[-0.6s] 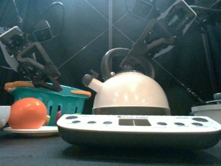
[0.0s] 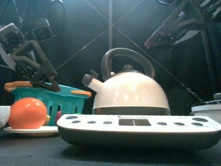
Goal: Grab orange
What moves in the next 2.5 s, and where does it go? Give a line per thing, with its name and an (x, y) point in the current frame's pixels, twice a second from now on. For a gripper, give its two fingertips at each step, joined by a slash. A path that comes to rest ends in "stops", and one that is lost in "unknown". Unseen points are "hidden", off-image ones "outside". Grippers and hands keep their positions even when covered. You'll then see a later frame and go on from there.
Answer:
robot's left gripper: (54, 80)/(44, 65) (47, 87)/(35, 68) (53, 89)/(34, 74) (48, 102)/(24, 91) (47, 113)/(22, 105) (47, 113)/(24, 106)
robot's right gripper: (169, 32)/(152, 48) (173, 40)/(159, 55) (175, 45)/(160, 59) (175, 51)/(161, 65) stops

